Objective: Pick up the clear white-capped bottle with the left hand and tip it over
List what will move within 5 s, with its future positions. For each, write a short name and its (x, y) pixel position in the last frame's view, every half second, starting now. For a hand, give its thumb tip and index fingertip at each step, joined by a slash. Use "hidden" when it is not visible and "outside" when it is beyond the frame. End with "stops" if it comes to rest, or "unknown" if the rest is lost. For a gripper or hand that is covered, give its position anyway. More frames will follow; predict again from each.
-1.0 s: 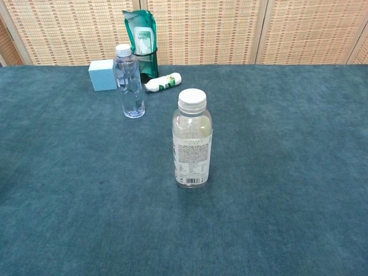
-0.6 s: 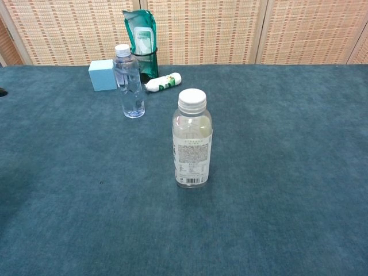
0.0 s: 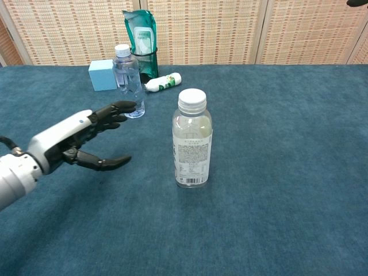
white bottle cap: (192, 99) (194, 99) (202, 100) (198, 97) (202, 100) (197, 98) (202, 101) (204, 101) (200, 100) (202, 101) (206, 101)
left robot hand: (131, 157)/(136, 104) (178, 161)/(180, 106) (204, 159)/(199, 109) (204, 151)/(200, 117) (206, 154)/(202, 121) (204, 153)/(200, 121) (208, 159)/(202, 127) (209, 162)/(201, 132) (207, 162)/(199, 132) (208, 163)/(200, 132) (210, 164)/(202, 133)
right robot hand: (367, 52)/(347, 3) (367, 53)/(348, 5) (365, 59)/(341, 10) (337, 78)/(297, 33) (261, 101)/(225, 78) (234, 113)/(205, 92) (222, 114)/(198, 94) (219, 121)/(186, 99) (232, 107)/(202, 87) (236, 114)/(207, 93) (230, 116)/(199, 95)

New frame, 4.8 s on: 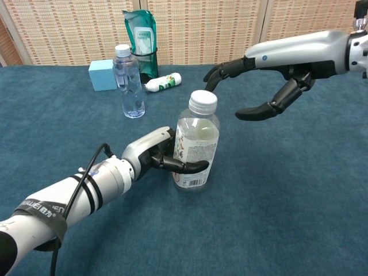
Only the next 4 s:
clear bottle with white floral label: (197, 144) (199, 144) (197, 143) (198, 144) (198, 142) (185, 122) (159, 111) (113, 137) (100, 147)
white bottle cap: (203, 101) (209, 101) (205, 99) (209, 99) (236, 165) (317, 249) hidden hidden hidden
left robot hand: (209, 163)/(201, 133) (211, 164)/(204, 133) (209, 165)/(201, 133) (211, 166)/(203, 133) (210, 165)/(203, 132) (197, 147)/(191, 110) (162, 134)/(168, 95) (96, 157)/(124, 111) (102, 164)/(127, 112)
right robot hand: (235, 114)/(206, 93) (221, 120)/(189, 97) (233, 99)/(203, 79) (229, 108)/(199, 88) (229, 106)/(200, 86) (241, 96)/(214, 75) (262, 93)/(232, 70) (277, 92)/(243, 63) (301, 86)/(264, 51)

